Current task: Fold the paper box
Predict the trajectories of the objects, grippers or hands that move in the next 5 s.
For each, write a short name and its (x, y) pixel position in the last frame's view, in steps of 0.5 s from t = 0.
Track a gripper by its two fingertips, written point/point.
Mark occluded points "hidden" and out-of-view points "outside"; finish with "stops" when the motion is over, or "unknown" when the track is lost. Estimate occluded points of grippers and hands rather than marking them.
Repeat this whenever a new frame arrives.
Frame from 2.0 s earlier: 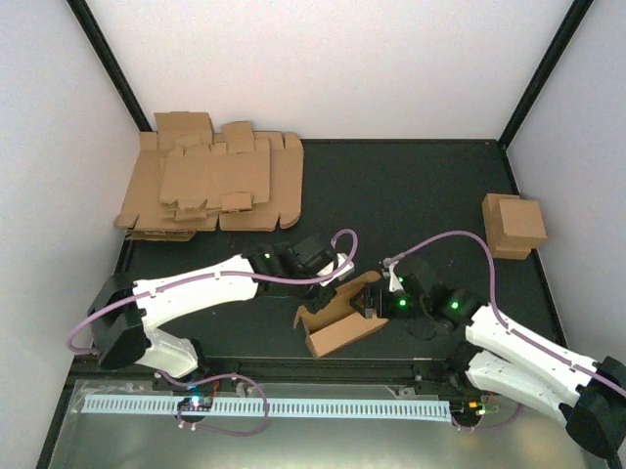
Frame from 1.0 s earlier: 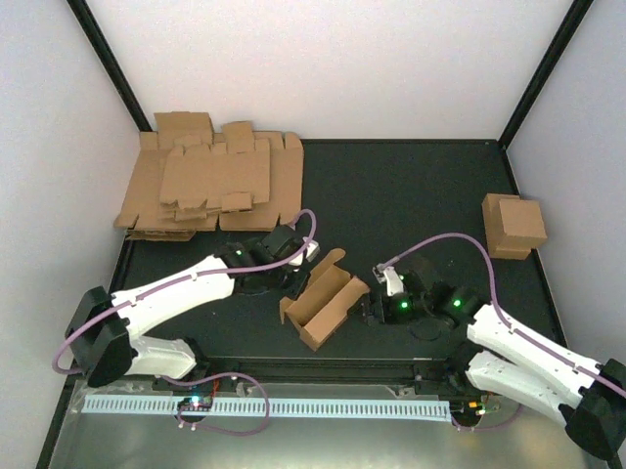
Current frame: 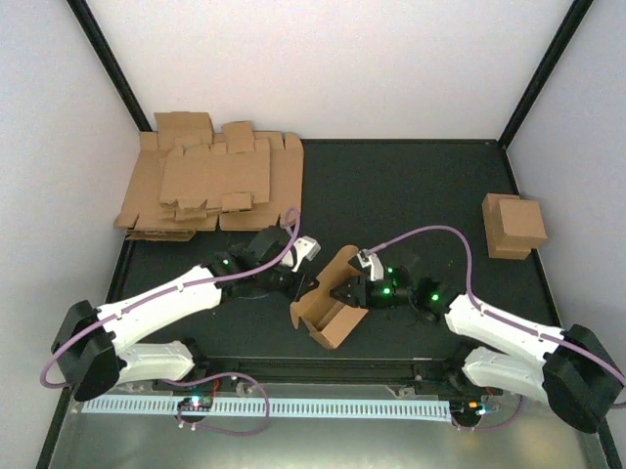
robot's left gripper: (317, 284)/(317, 285) (315, 284)/(315, 284) (314, 283)/(314, 284) (321, 287)/(322, 288) (331, 290)/(332, 291) (323, 293)/(336, 300) (315, 288)/(341, 302) (319, 287)/(351, 305) (323, 289)/(349, 304) (318, 291)/(349, 310) (322, 293)/(343, 307)
robot's right gripper: (331, 293)/(341, 295) (343, 292)/(356, 293) (353, 315)/(371, 318) (341, 308)/(359, 312) (338, 296)/(354, 299) (343, 291)/(356, 292) (360, 253)/(384, 254) (374, 251)/(399, 254) stops

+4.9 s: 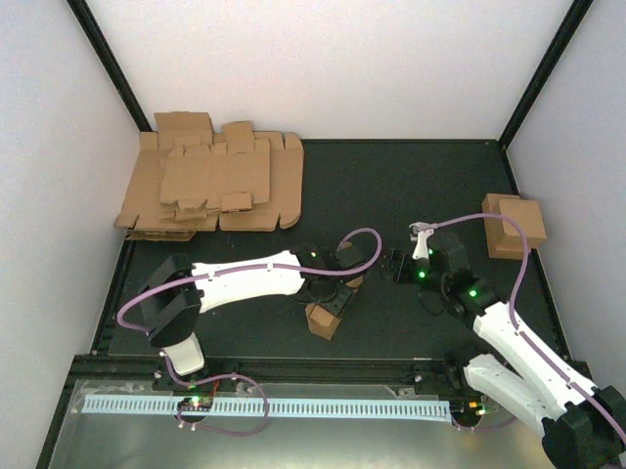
brown cardboard box: (336, 298) (343, 297) (352, 294) stops
robot's left gripper: (321, 294)/(343, 308) (333, 293)/(344, 311) (344, 273)/(349, 298) (341, 260)/(349, 297) (288, 241)/(316, 270) (277, 254)/(308, 275) (285, 257)/(314, 277) (293, 264)/(317, 282) (299, 278)/(319, 290) (303, 289)/(319, 295) (305, 290)/(319, 294)
robot's right gripper: (373, 255)/(398, 258) (378, 254)/(407, 256) (385, 253)/(414, 255) (386, 255)/(416, 256) (384, 254)/(416, 252) (381, 260)/(412, 260) (378, 269)/(408, 270) (374, 273)/(404, 273) (379, 274)/(409, 276) (376, 290)/(400, 293) (374, 290)/(392, 292)

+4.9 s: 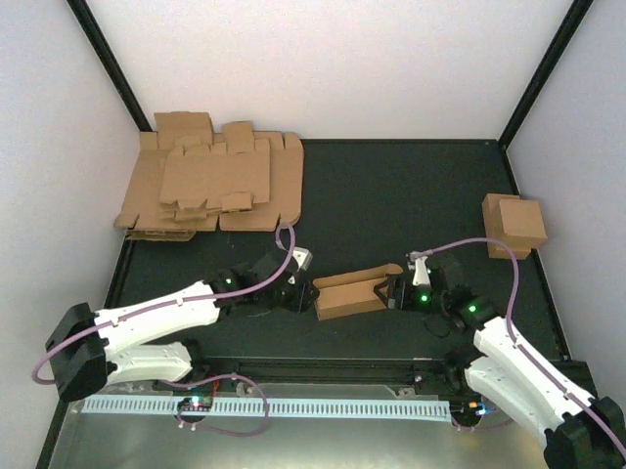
brown cardboard box: (354, 293) (349, 294) (344, 294) (343, 291) (343, 286) stops
robot's left gripper: (304, 290)/(318, 294) (304, 290)/(318, 293) (292, 286)/(317, 288) (296, 301)/(314, 300) (304, 296)/(320, 295) (304, 289)/(320, 287) (288, 290)/(312, 288) (279, 266)/(306, 270) (312, 272)/(327, 279) (342, 320)/(342, 320) (351, 312)/(351, 312)
robot's right gripper: (375, 289)/(396, 292) (368, 293)/(384, 297) (364, 293)/(380, 297) (364, 294)/(380, 298) (363, 292)/(379, 296) (363, 285)/(379, 289) (363, 279)/(388, 283) (370, 271)/(398, 269) (359, 229)/(381, 225) (337, 224)/(337, 224) (339, 252)/(340, 252)

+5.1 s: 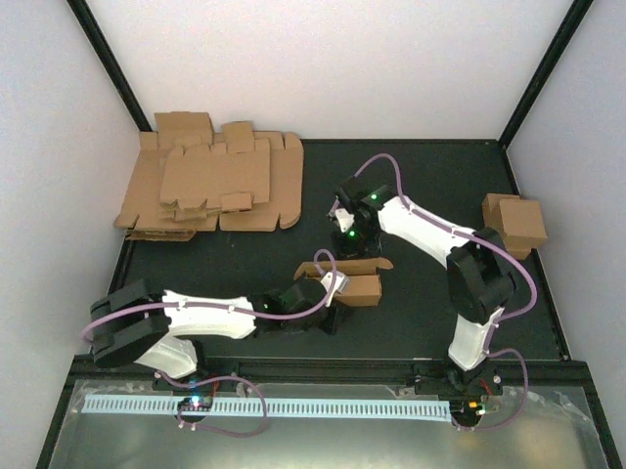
brown cardboard box: (343, 282) (346, 289) (346, 286) (345, 277) (344, 267) stops
robot's left gripper: (352, 311)/(352, 311) (352, 308)/(352, 309) (349, 305)/(350, 305) (351, 288)/(351, 289) (345, 278)/(351, 280) (300, 258)/(319, 266) (279, 242)/(301, 252) (294, 251)/(310, 260) (297, 257)/(307, 261) (302, 258)/(308, 260) (309, 261)/(309, 261)
robot's right gripper: (340, 259)/(340, 259) (344, 273)/(344, 273) (342, 272)/(342, 272) (339, 262)/(340, 262) (344, 245)/(353, 244) (368, 217)/(382, 215) (377, 253)/(405, 248) (372, 266)/(402, 262) (369, 270)/(396, 268) stops

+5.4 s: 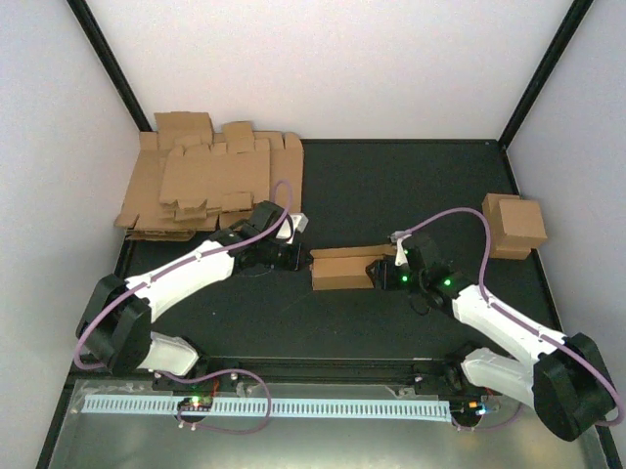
brown cardboard box: (349, 268) (350, 268) (350, 269) (349, 269) (348, 270) (347, 272) (346, 274) (337, 273) (327, 270) stops
robot's left gripper: (311, 262)/(312, 262) (313, 262)/(315, 262) (313, 264)/(314, 263) (310, 264)/(311, 264) (310, 264)/(311, 264) (310, 266)/(311, 266) (307, 264)/(307, 264) (302, 262)/(303, 262) (289, 258)/(289, 258) stops
robot's right gripper: (367, 270)/(387, 269) (366, 270)/(386, 269) (366, 270)/(385, 269) (365, 270)/(385, 269) (365, 270)/(385, 269) (366, 270)/(387, 269) (370, 270)/(393, 267) (357, 273)/(375, 271) (341, 270)/(362, 265) (354, 267)/(380, 261) (357, 261)/(378, 253)

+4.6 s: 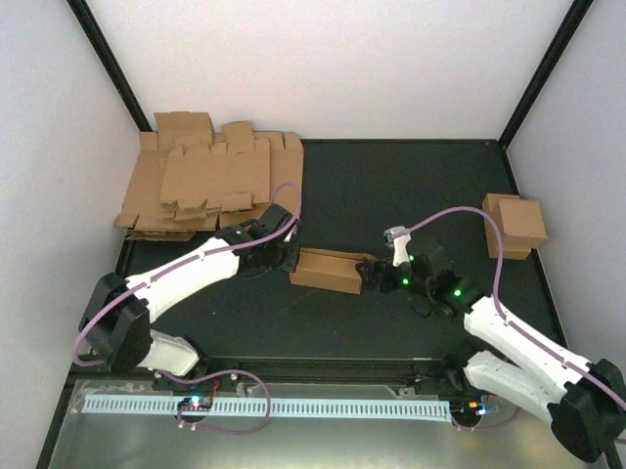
robot's left gripper: (291, 259)/(292, 259) (292, 260)/(292, 260) (292, 261)/(293, 261) (293, 262)/(293, 262) (293, 262)/(293, 263) (292, 271)/(294, 271) (284, 272)/(301, 275) (286, 270)/(309, 273) stops
robot's right gripper: (357, 266)/(383, 259) (359, 262)/(379, 255) (364, 263)/(382, 256) (367, 262)/(372, 260) (370, 266)/(373, 265) (366, 268)/(370, 267) (364, 271)/(369, 270) stops

